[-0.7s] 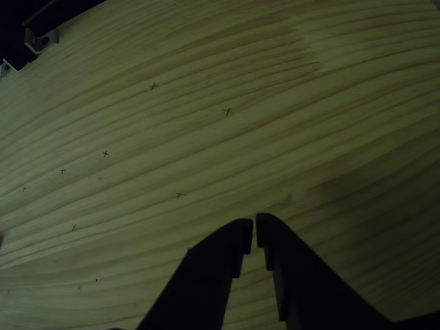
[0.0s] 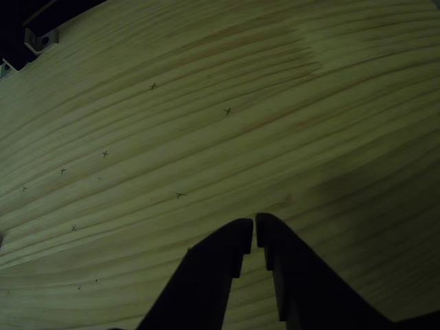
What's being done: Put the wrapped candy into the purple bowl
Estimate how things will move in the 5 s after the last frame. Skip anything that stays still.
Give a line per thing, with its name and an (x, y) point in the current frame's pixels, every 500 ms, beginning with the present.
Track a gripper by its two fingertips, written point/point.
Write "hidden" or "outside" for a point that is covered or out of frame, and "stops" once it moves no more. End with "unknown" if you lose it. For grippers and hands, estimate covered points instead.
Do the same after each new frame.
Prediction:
wrapped candy: (1, 239) (1, 235) (1, 231) (1, 228) (10, 178) (19, 128) (28, 78) (154, 66) (202, 120) (230, 160) (236, 185)
black robot gripper: (249, 221)/(260, 215) (248, 221)/(260, 215) (248, 221)/(260, 215) (247, 221)/(260, 215) (248, 221)/(260, 215) (248, 221)/(260, 215) (249, 221)/(260, 215) (249, 221)/(260, 215) (249, 221)/(260, 215) (208, 218)/(260, 215) (176, 216)/(260, 215)

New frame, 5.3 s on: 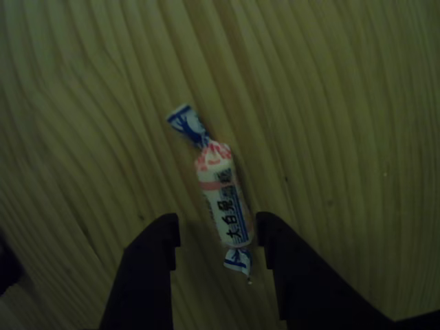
wrapped candy: (219, 191) (192, 194) (211, 199) (229, 204) (233, 205) (233, 205) (233, 205) (233, 205) (211, 193) (125, 168) hidden
black robot gripper: (175, 216)/(260, 214) (175, 216)/(260, 214) (192, 216)/(261, 214) (209, 217)/(261, 215) (212, 217)/(261, 215) (212, 217)/(261, 215) (212, 217)/(261, 215) (212, 217)/(261, 215) (187, 217)/(260, 215) (249, 221)/(260, 215) (251, 221)/(260, 215)

